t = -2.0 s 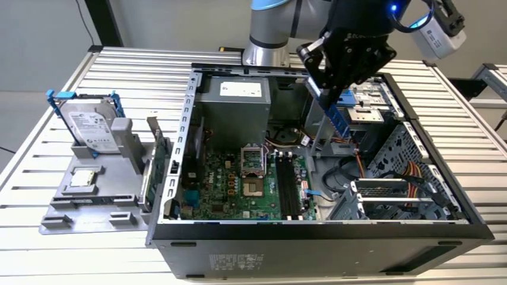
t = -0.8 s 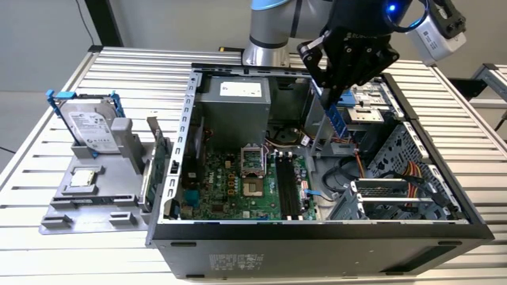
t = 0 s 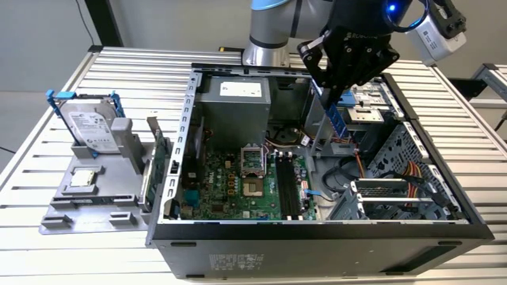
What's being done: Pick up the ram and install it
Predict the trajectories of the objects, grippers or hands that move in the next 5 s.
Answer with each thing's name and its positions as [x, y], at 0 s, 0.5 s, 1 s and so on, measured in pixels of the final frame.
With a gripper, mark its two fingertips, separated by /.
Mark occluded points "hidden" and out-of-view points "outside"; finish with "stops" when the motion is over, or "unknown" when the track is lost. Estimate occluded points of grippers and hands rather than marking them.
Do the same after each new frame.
gripper: [328, 104]/[328, 104] [328, 104]/[328, 104] [328, 104]/[328, 104] [328, 104]/[328, 104] [330, 106]/[330, 106] [331, 108]/[331, 108] [331, 110]/[331, 110] [332, 111]/[332, 111] stops

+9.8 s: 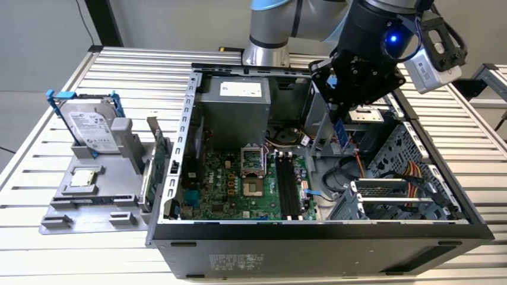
blue RAM stick: [335, 116] [335, 116] [335, 116] [334, 116] [334, 117] [334, 118] [333, 119] [331, 122] [329, 125] stops
gripper: [336, 119]/[336, 119] [336, 119]/[336, 119] [336, 120]/[336, 120] [335, 120]/[335, 120] [335, 121]/[335, 121] [335, 122]/[335, 122] [334, 123]/[334, 123] [333, 125]/[333, 125] [330, 128]/[330, 128] stops

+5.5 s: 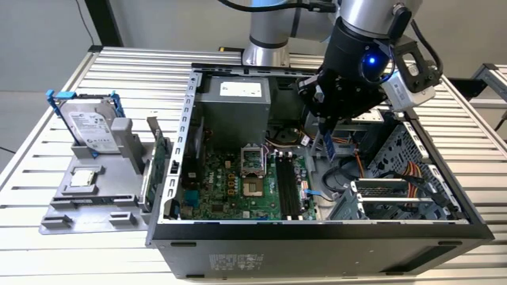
blue RAM stick: [325, 127] [322, 129] [320, 131] [318, 134] [316, 137] [314, 139] [311, 143] [309, 146] [308, 148] [307, 151] [307, 154]
gripper: [325, 131]/[325, 131] [322, 132]/[322, 132] [320, 133]/[320, 133] [319, 137]/[319, 137] [317, 141]/[317, 141] [315, 144]/[315, 144] [312, 147]/[312, 147] [311, 149]/[311, 149] [310, 151]/[310, 151] [309, 154]/[309, 154] [309, 157]/[309, 157]

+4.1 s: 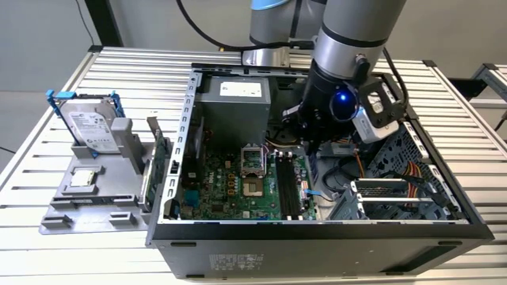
blue RAM stick: [308, 148] [307, 151] [306, 154] [306, 157] [304, 161] [303, 165] [302, 169] [300, 173] [299, 176] stops
gripper: [310, 152]/[310, 152] [309, 155]/[309, 155] [309, 158]/[309, 158] [307, 162]/[307, 162] [306, 165]/[306, 165] [304, 168]/[304, 168] [304, 173]/[304, 173] [302, 176]/[302, 176] [301, 177]/[301, 177] stops

